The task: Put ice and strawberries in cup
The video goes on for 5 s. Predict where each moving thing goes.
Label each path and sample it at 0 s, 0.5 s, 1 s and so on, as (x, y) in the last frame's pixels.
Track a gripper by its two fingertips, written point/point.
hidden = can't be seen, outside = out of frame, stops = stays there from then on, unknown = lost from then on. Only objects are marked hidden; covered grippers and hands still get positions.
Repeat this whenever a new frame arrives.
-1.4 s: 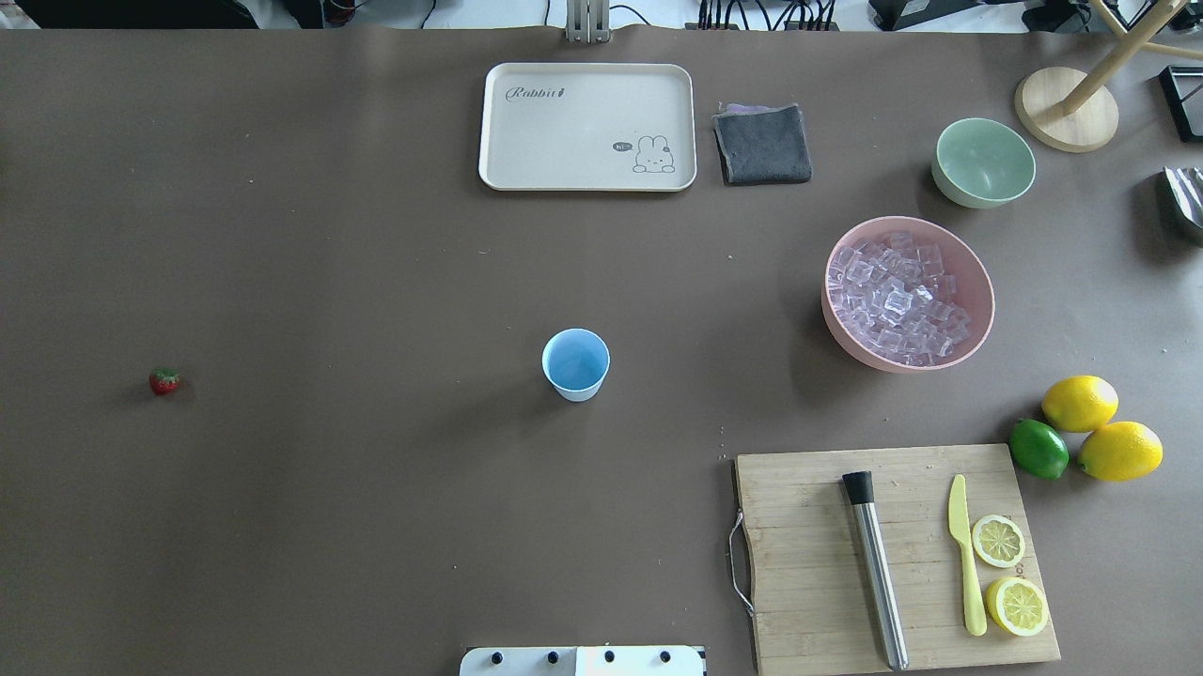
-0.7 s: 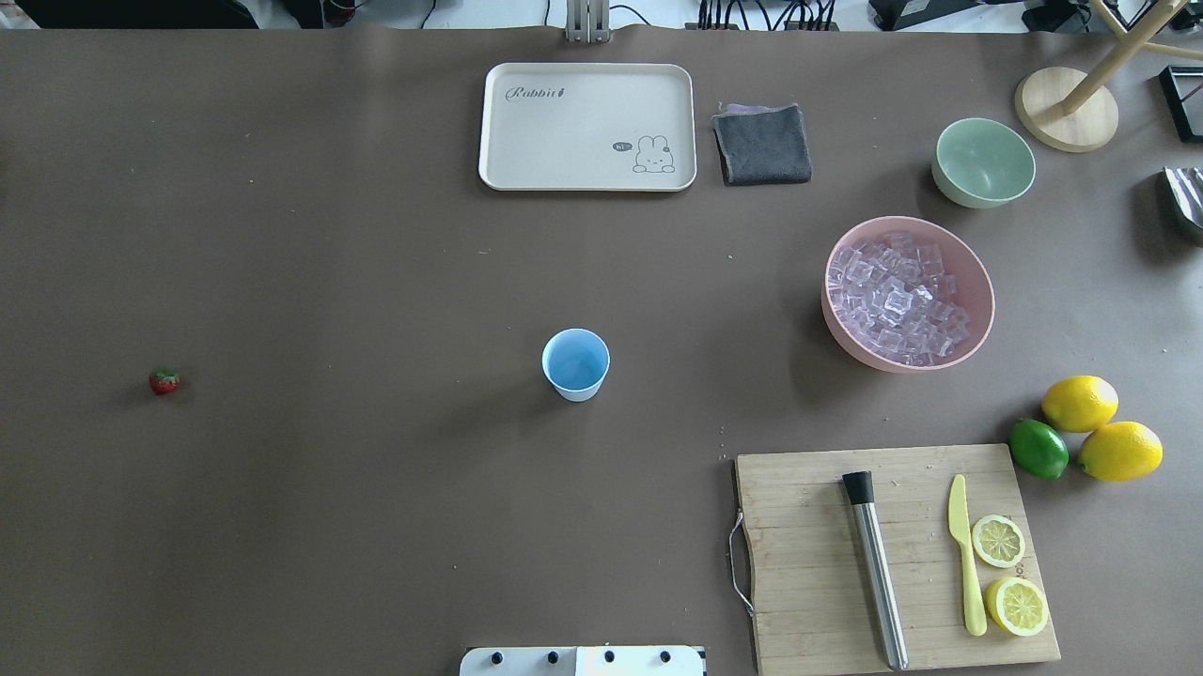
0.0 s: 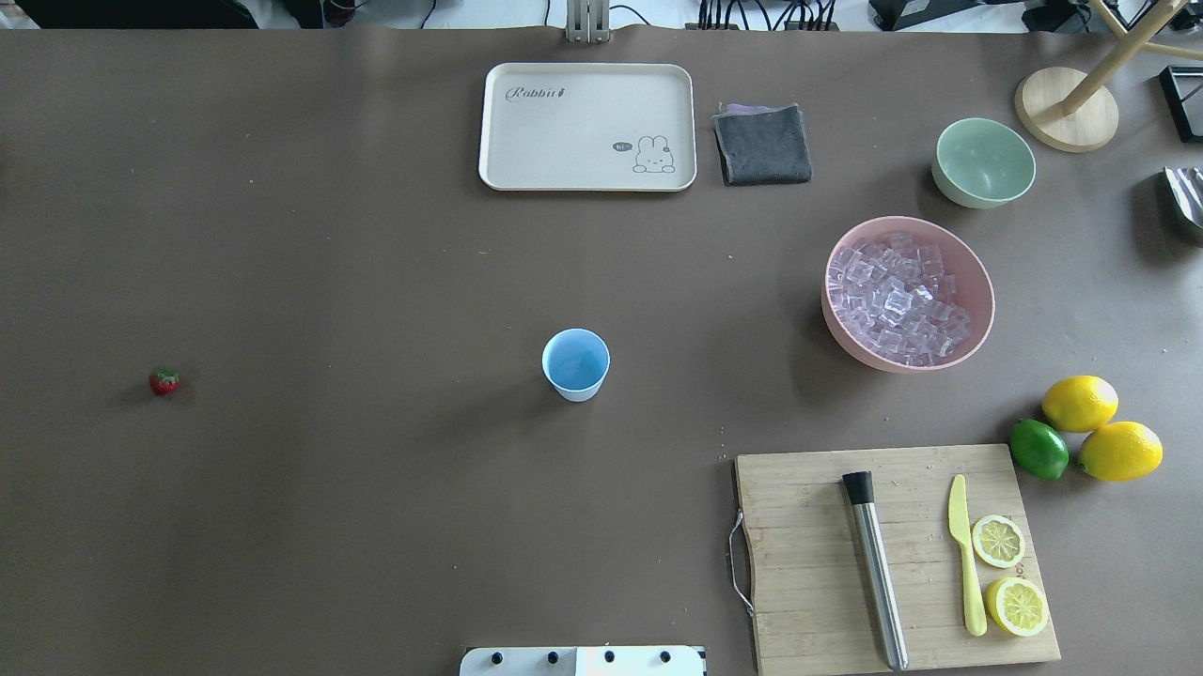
clear ice cube: (897, 302) (897, 302) (897, 302) (897, 302) (897, 302) (897, 302) hidden hidden (891, 297) (884, 274) (828, 243)
robot's right gripper: outside outside outside (1142, 240)/outside (951, 259)/(1024, 265) (891, 305)/(961, 306) (887, 317)/(948, 316) (882, 312)/(934, 311) (882, 309)/(928, 308) (889, 293)/(909, 293) (843, 254)/(865, 254)

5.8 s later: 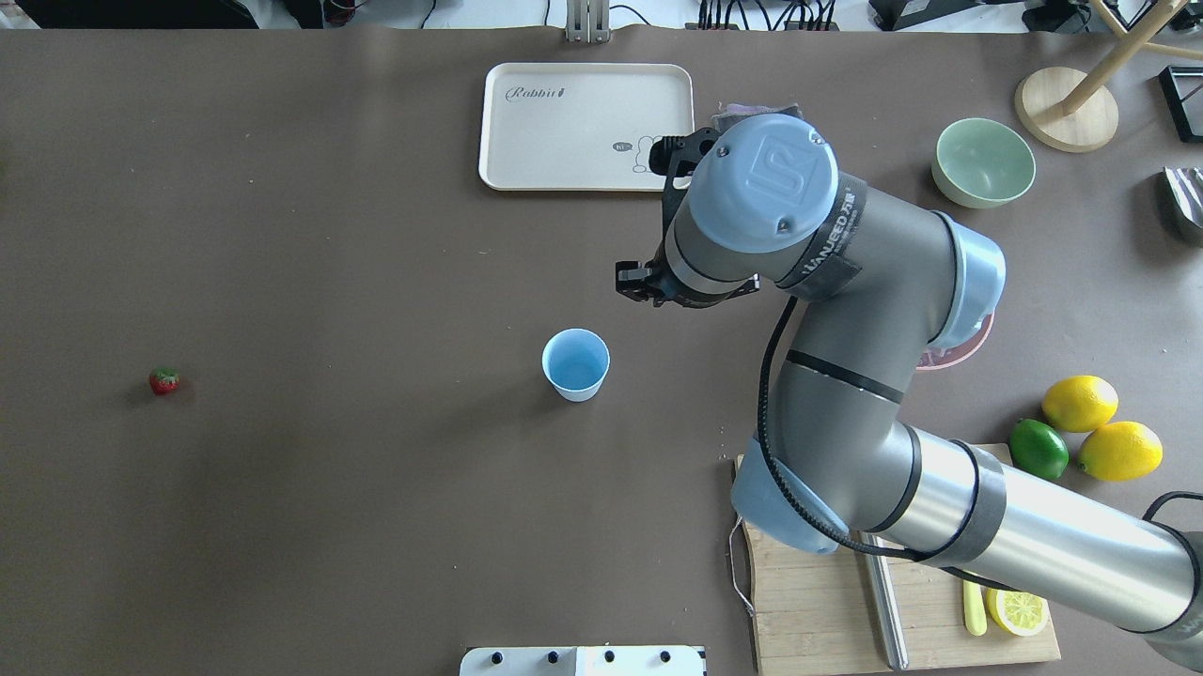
clear ice cube: (626, 280) hidden hidden (575, 374) stops
robot's right gripper: (664, 293)/(687, 293) (591, 336)/(613, 336) (564, 349)/(586, 350) (556, 335)/(610, 339) (646, 266)/(723, 267) (789, 231)/(861, 221) (858, 267)/(927, 255) (907, 306)/(970, 285) (903, 324)/(956, 311) (899, 336)/(948, 324) (910, 345)/(957, 333)

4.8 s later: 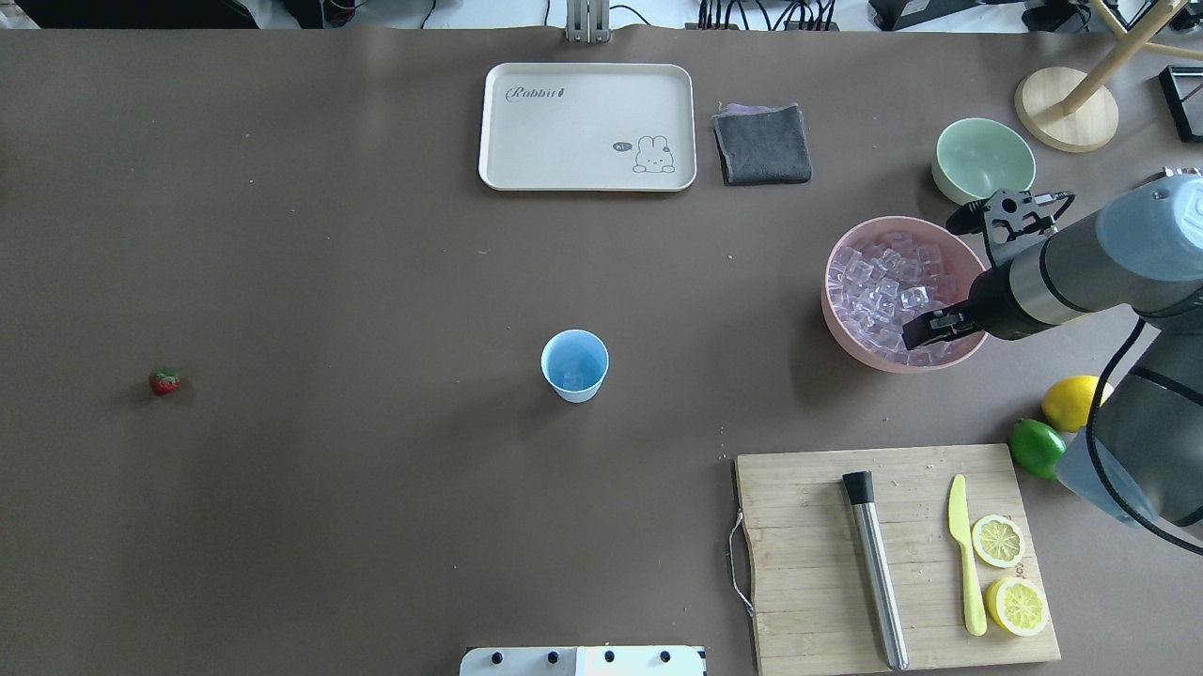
clear ice cube: (893, 342) (893, 342) (895, 346) (895, 346) (895, 346) (895, 346) (895, 346) (895, 347) (895, 349) (892, 339) (804, 320)
robot's right gripper: (907, 340)/(955, 329) (910, 349)/(952, 339) (926, 341)/(926, 341) (926, 337)/(926, 337) (907, 339)/(935, 333) (888, 344)/(954, 329) (883, 351)/(943, 338) (888, 357)/(938, 345) (893, 358)/(922, 351) (894, 351)/(912, 347) (841, 323)/(860, 321)

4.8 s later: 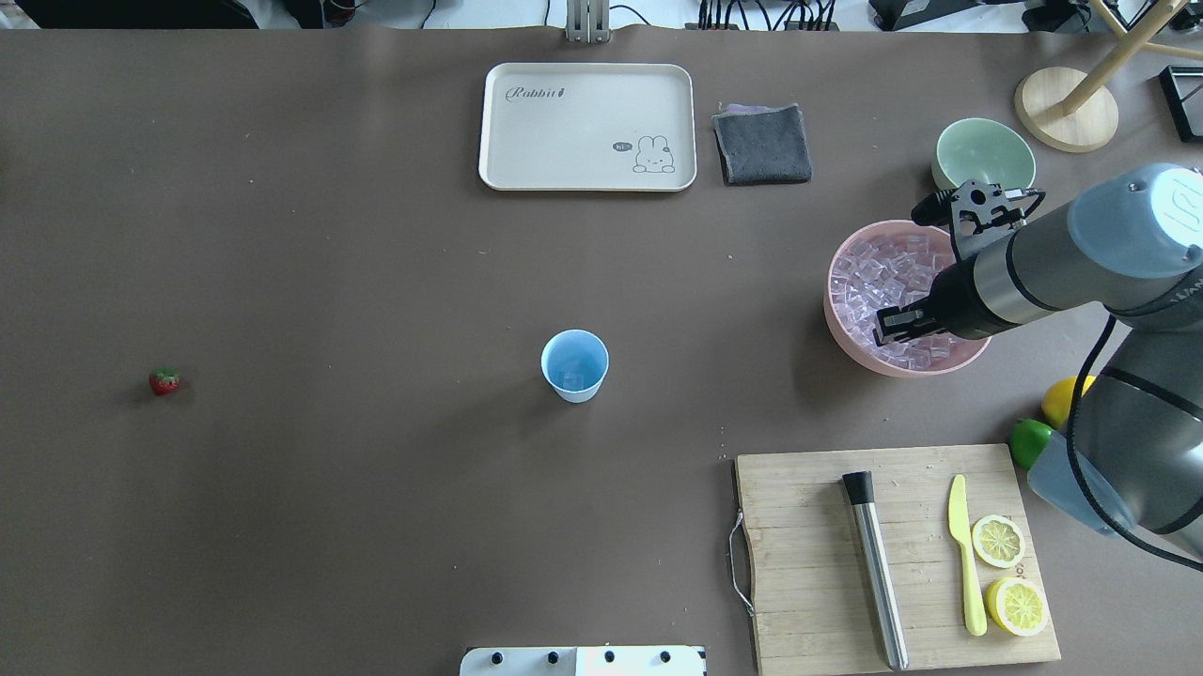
clear ice cube: (882, 327) (701, 311) (577, 308) (576, 334) (575, 360) stops
robot's right gripper: (880, 339)/(898, 336) (751, 320)/(771, 320) (588, 331)/(608, 335) (554, 342)/(574, 345) (560, 347)/(601, 353) (607, 319)/(685, 327) (736, 283)/(811, 280) (844, 288)/(913, 276) (888, 296)/(943, 267) (912, 303)/(961, 274) (913, 304)/(949, 284)

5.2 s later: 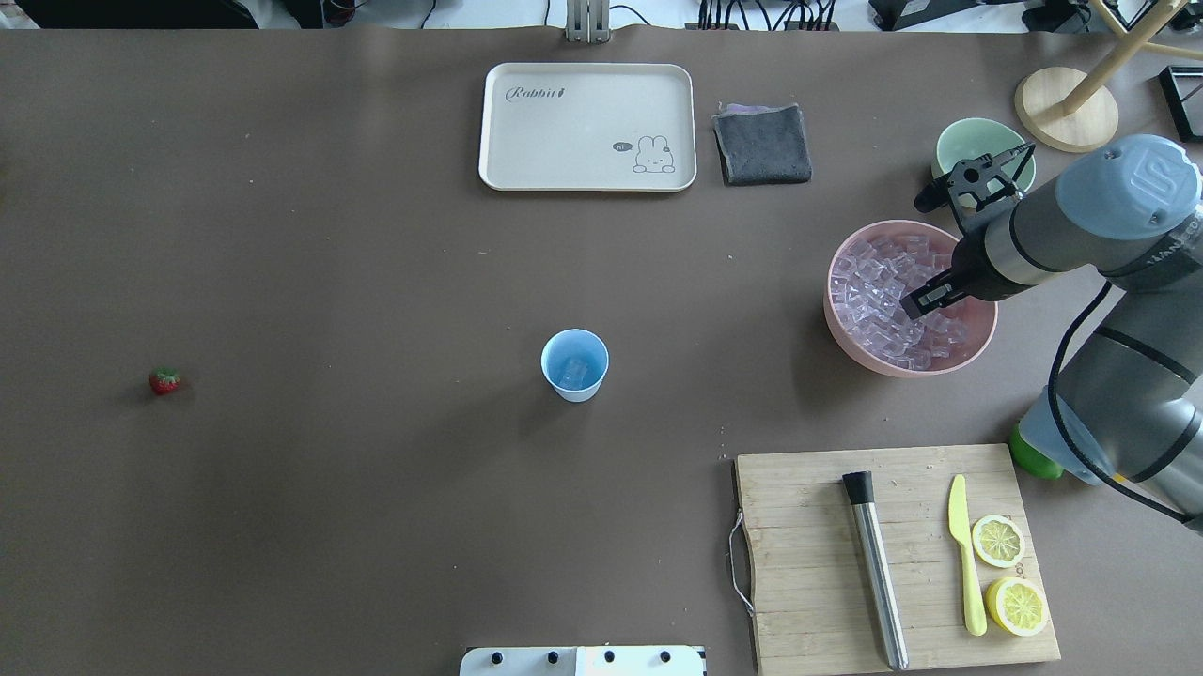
clear ice cube: (914, 304) (910, 308) (912, 303) (915, 286) (847, 261) (701, 263) (607, 291) hidden (562, 372) stops
robot's left gripper: outside outside outside outside outside outside/(1, 274) outside/(6, 274) outside/(8, 274) outside/(9, 270) (28, 197)/(73, 219) (85, 200)/(134, 217)
robot's right gripper: (911, 307)/(946, 289) (906, 313)/(939, 296) (910, 314)/(936, 301) (917, 302)/(932, 294) (879, 267)/(895, 263) (725, 280)/(744, 284) (595, 337)/(612, 346) (559, 348)/(578, 358) (567, 335)/(634, 357) (707, 262)/(788, 268) (959, 209)/(1040, 195)

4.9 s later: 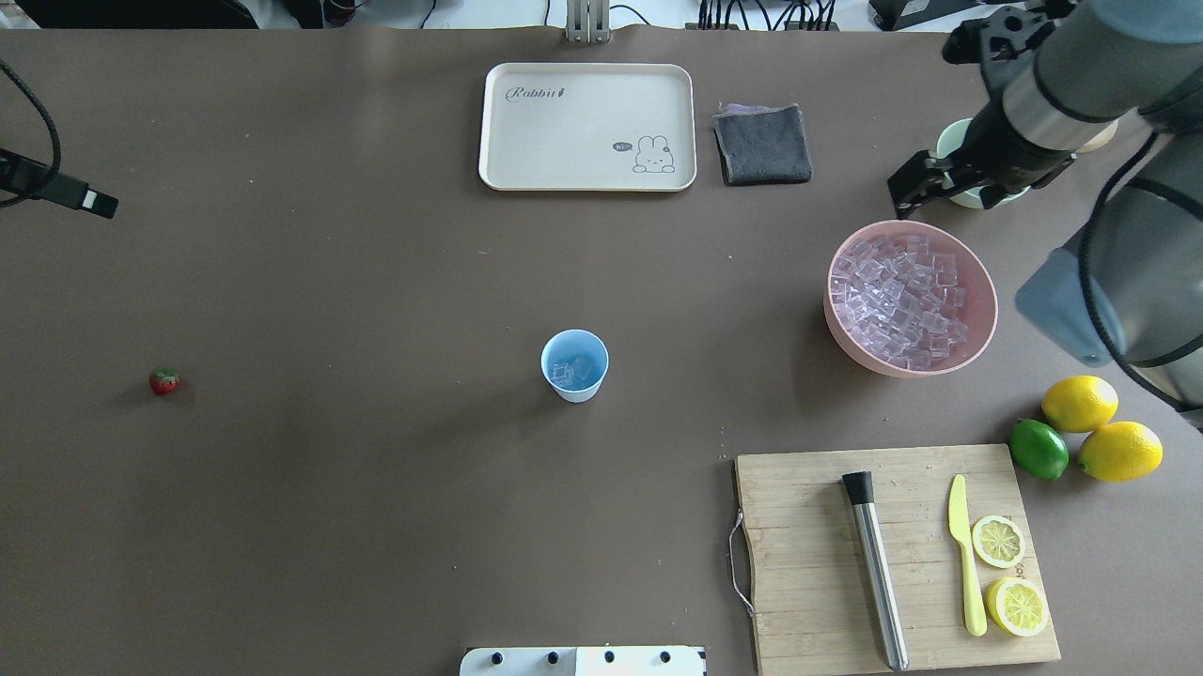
red strawberry: (165, 381) (165, 381) (165, 381) (165, 381) (165, 381) (165, 381) hidden (165, 381) (214, 363) (361, 346) (506, 350)
robot's left gripper: (81, 195)/(129, 213) (103, 211)/(155, 223) (106, 234)/(160, 246) (117, 281)/(174, 297) (131, 331)/(189, 350) (141, 350)/(197, 369) (156, 362)/(201, 379) (172, 366)/(198, 375) (214, 354)/(232, 361) (382, 326)/(400, 326) (528, 349)/(548, 346)
robot's right gripper: (913, 211)/(994, 200) outside outside outside outside stops

